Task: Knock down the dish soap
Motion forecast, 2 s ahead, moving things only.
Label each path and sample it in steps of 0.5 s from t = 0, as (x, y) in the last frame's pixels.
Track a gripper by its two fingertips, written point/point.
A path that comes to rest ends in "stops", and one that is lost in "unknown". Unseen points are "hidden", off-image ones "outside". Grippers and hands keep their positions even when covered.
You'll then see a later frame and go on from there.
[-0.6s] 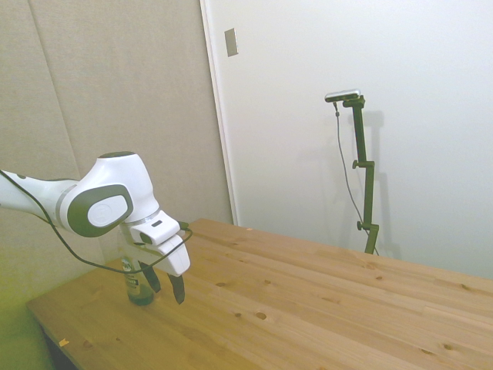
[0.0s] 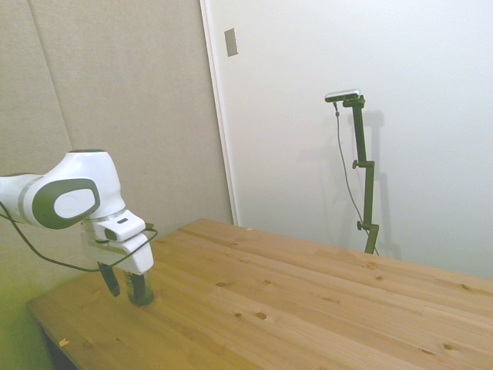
clear dish soap bottle: (135, 267) (135, 267) (135, 267) (135, 267) (153, 261)
robot gripper: (116, 295)/(140, 298) (97, 285)/(111, 291) (102, 280)/(105, 281) (106, 267)/(108, 267) (145, 249)/(147, 249)

